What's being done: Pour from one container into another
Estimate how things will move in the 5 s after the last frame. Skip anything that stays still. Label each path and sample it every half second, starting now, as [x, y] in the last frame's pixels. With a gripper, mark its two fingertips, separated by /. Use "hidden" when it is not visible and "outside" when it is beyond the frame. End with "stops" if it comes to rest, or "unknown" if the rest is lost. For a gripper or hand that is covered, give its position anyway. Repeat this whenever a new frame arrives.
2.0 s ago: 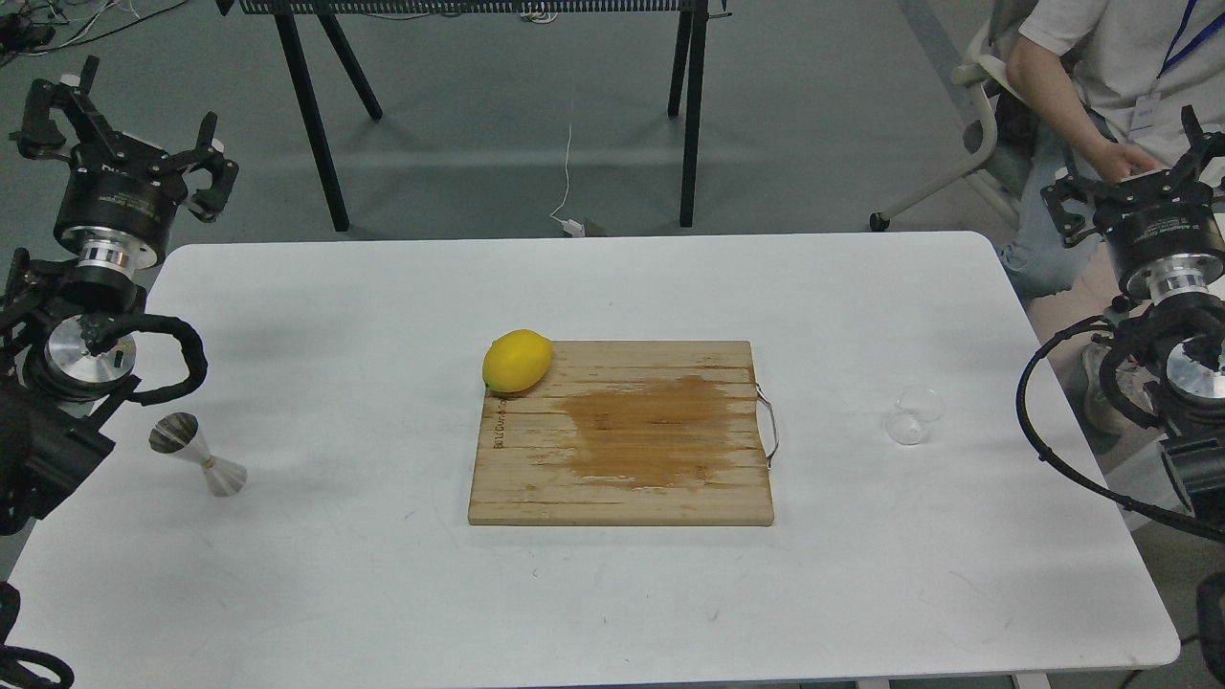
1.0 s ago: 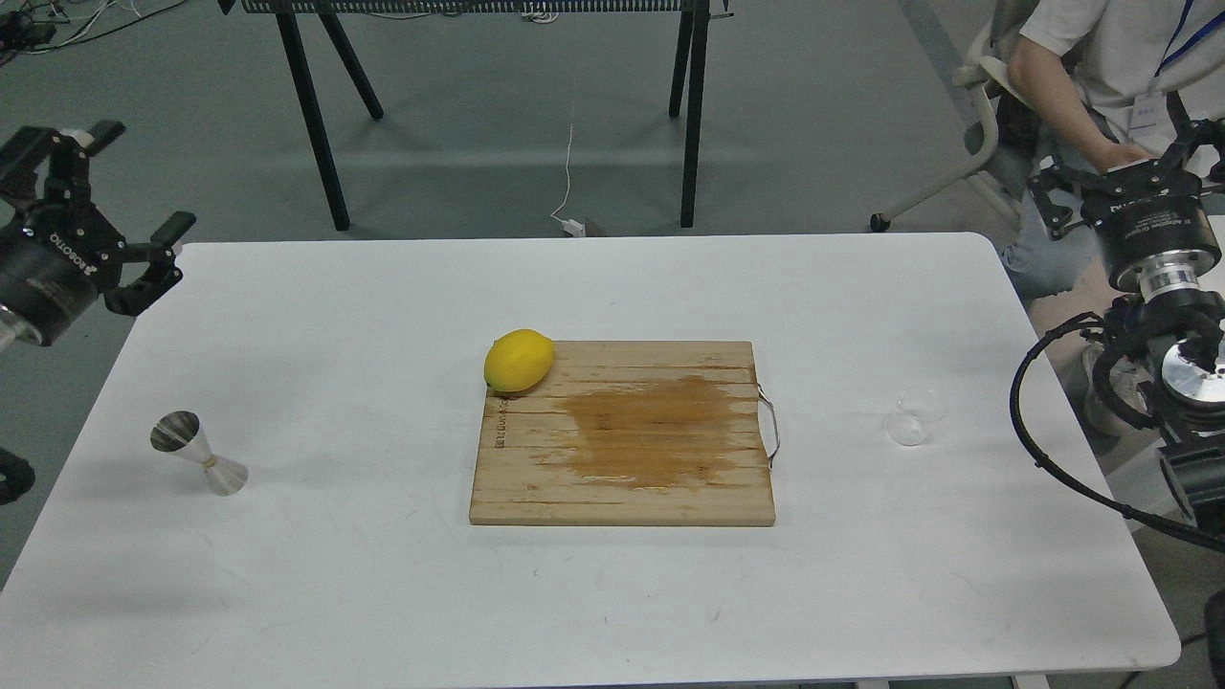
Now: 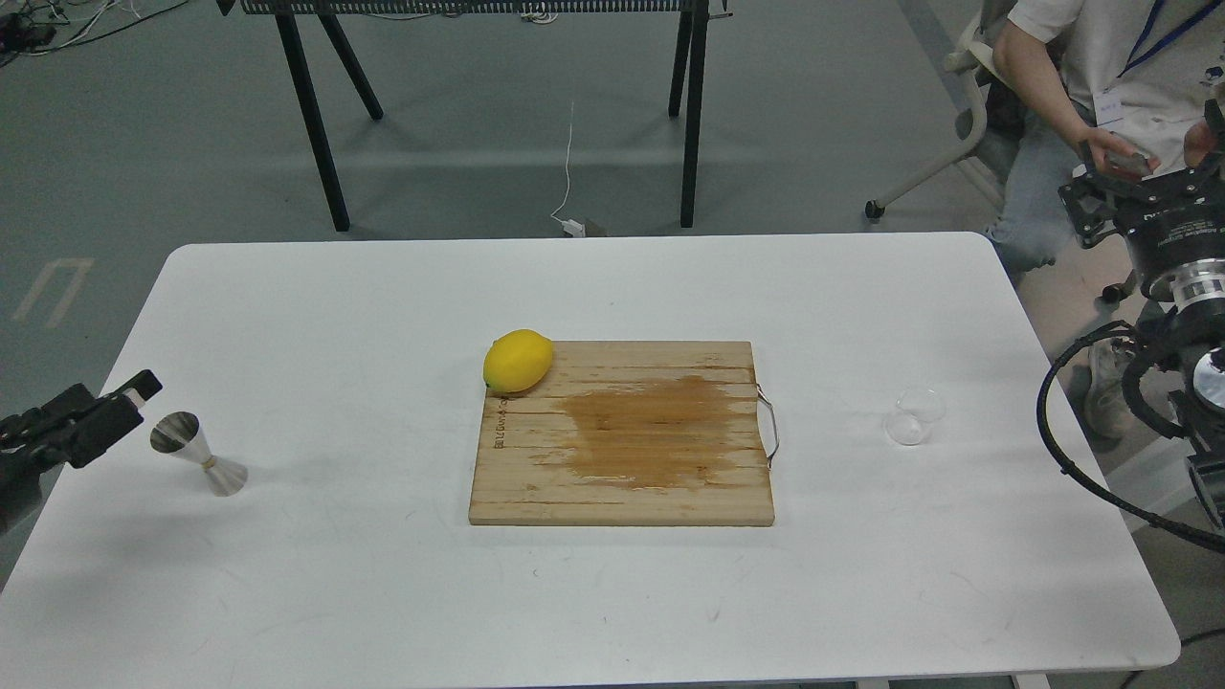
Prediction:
steel jigger: [197, 452] [197, 452] [197, 452] [197, 452] [195, 451] [186, 439] [222, 365] [366, 276] [562, 273] [613, 343] [648, 390]
left gripper: [138, 381]/[157, 383] [50, 467]/[136, 471] [126, 475]/[203, 482] [163, 461]/[230, 464] [176, 457]/[232, 453] [178, 443]/[213, 438] [210, 373]/[249, 370] [351, 282]/[390, 288] [546, 278]/[581, 291] [598, 345]/[629, 359] [633, 390]/[661, 405]
right gripper: [1085, 149]/[1212, 103] [1085, 153]/[1213, 107] [1082, 155]/[1210, 112] [1082, 154]/[1210, 113] [1087, 157]/[1215, 117] [1102, 161]/[1223, 132] [1111, 165]/[1223, 146] [1146, 158]/[1223, 166] [1171, 151]/[1223, 182] [1177, 162]/[1223, 188] [1183, 169]/[1223, 192]

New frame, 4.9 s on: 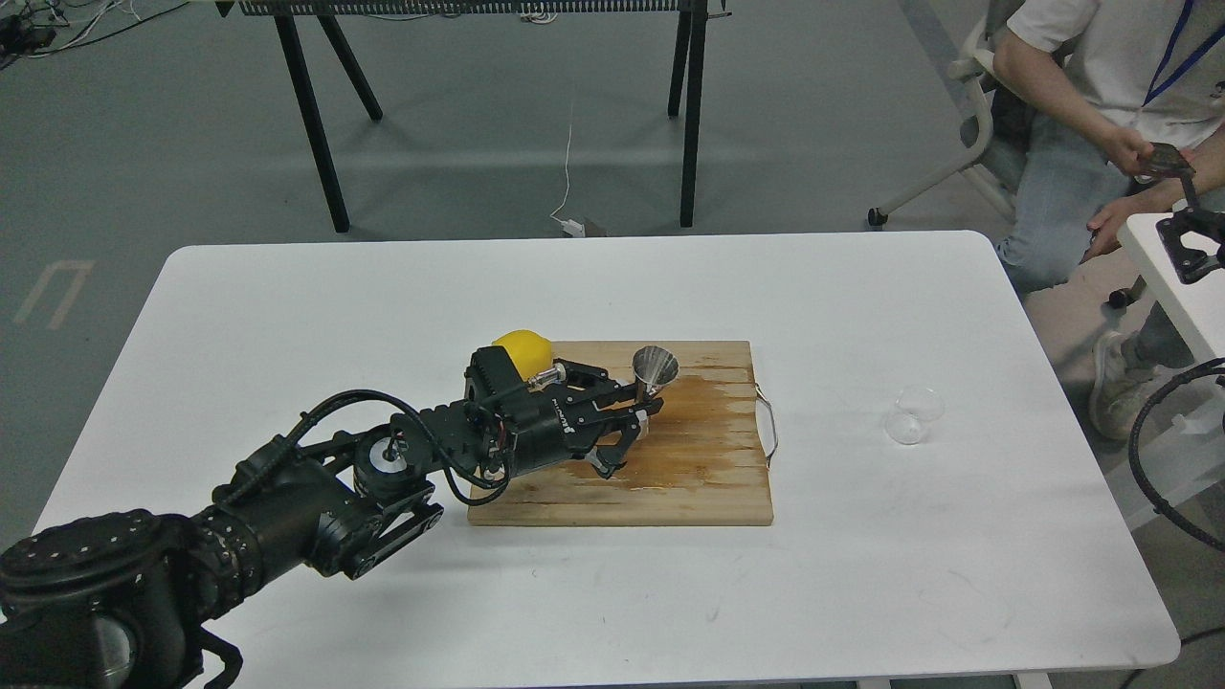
steel jigger: [649, 389] [637, 404] [629, 407] [618, 409] [607, 411] stops
left gripper: [634, 389]/[662, 404] [625, 400]/[647, 417] [613, 393]/[648, 426] [595, 379]/[657, 436] [593, 371]/[645, 441] [574, 275]/[623, 337] [459, 61]/[483, 80] [310, 10]/[396, 67] [253, 58]/[355, 124] [233, 71]/[337, 133] [212, 83]/[319, 142]
right gripper: [1183, 168]/[1223, 191] [1188, 172]/[1223, 193] [1201, 176]/[1223, 196] [1202, 178]/[1223, 198] [1203, 181]/[1223, 201] [1204, 182]/[1223, 203] [1217, 198]/[1223, 222] [1172, 257]/[1223, 278] [1116, 345]/[1209, 364] [1031, 381]/[1122, 385] [946, 418]/[1034, 406]

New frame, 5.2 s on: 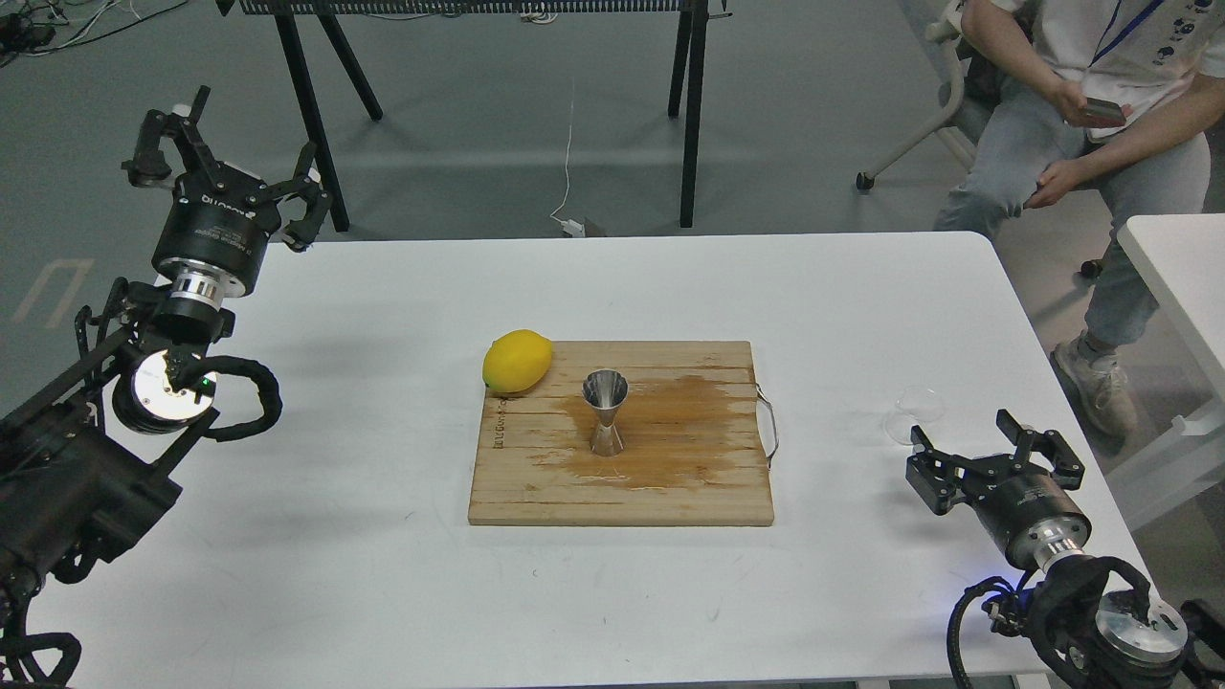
small clear glass cup: [913, 417] [913, 417] [915, 417] [919, 416] [919, 410] [885, 371] [799, 320] [698, 309] [656, 317] [636, 327] [620, 334]
left gripper: [205, 88]/[312, 145] [198, 85]/[306, 142] [195, 85]/[302, 142] [190, 85]/[297, 142] [185, 86]/[292, 141] [178, 83]/[286, 138] [167, 80]/[278, 136] [162, 78]/[273, 136] [158, 78]/[269, 135] [152, 78]/[263, 134] [148, 78]/[261, 136]
right gripper: [915, 431]/[1003, 413] [888, 445]/[969, 429] [884, 438]/[958, 426] [890, 423]/[953, 414] [892, 407]/[944, 400] [854, 372]/[904, 362] [770, 331]/[818, 305] [681, 328]/[717, 285] [652, 338]/[667, 286] [640, 349]/[642, 292] [630, 352]/[621, 296]

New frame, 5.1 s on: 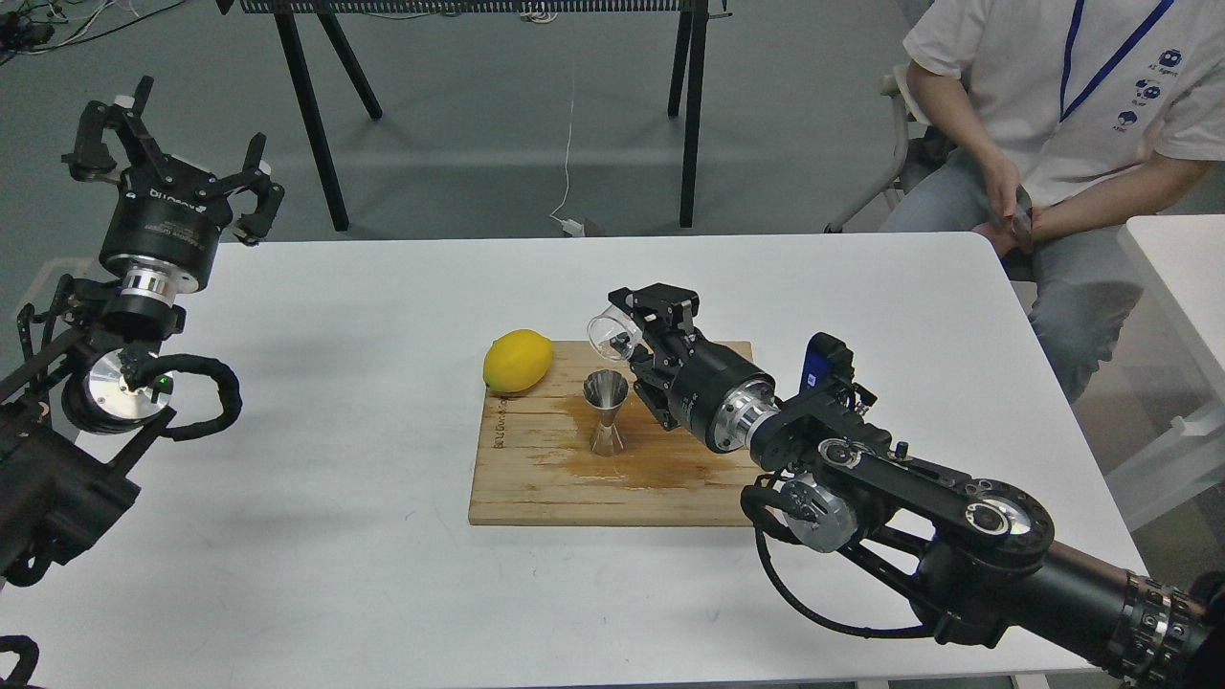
small clear glass cup: [616, 335] [612, 345] [621, 334] [622, 331] [618, 333] [614, 333] [623, 329] [680, 311] [791, 302] [882, 343] [901, 406]
right gripper: [628, 352]/[616, 297] [625, 356]/[608, 307] [628, 341]/[611, 301] [623, 331]/[607, 303] [615, 325]/[599, 310] [606, 326]/[595, 313] [612, 322]/[604, 311] [670, 312]/[671, 286] [773, 313]/[801, 270] [851, 348]/[900, 323] [871, 406]/[923, 398]

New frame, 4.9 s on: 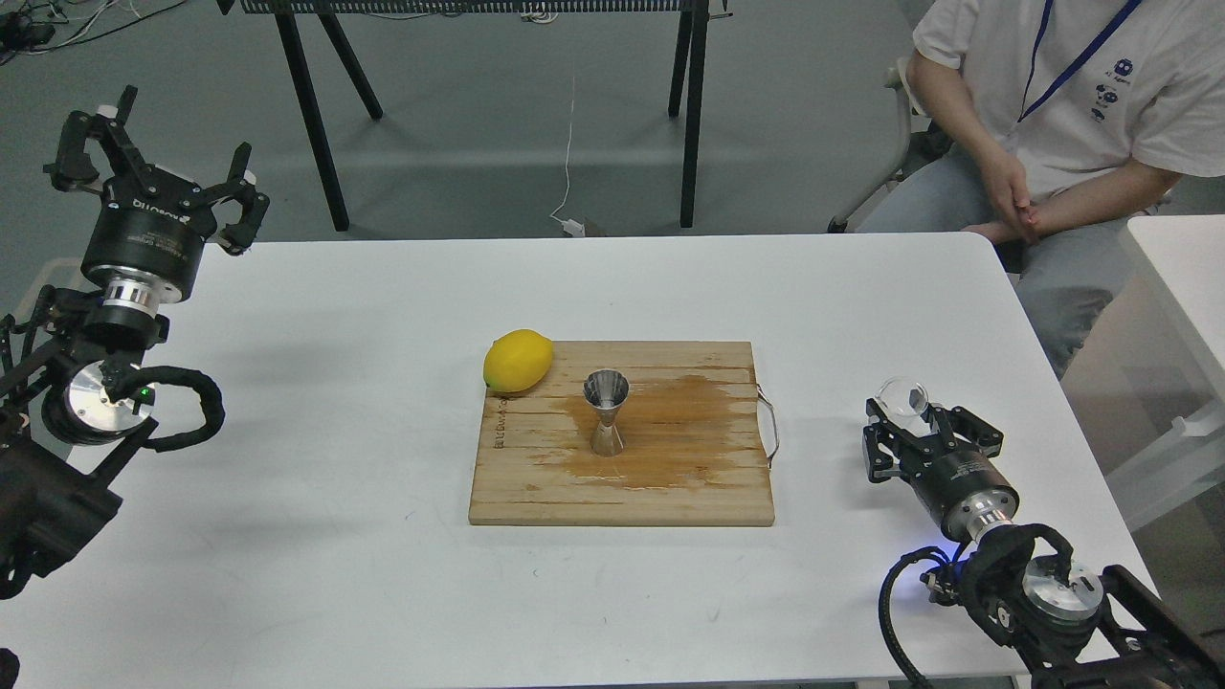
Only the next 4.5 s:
small clear glass cup: [901, 406] [902, 409] [903, 413] [903, 417] [903, 419] [904, 420] [904, 422] [901, 427] stops
right gripper: [871, 406]/[923, 398] [872, 408]/[924, 402] [874, 412]/[925, 407] [877, 415]/[926, 411] [878, 417]/[927, 413] [881, 417]/[929, 413] [884, 409]/[939, 402] [887, 397]/[957, 384] [890, 385]/[974, 366] [949, 182]/[1062, 138]

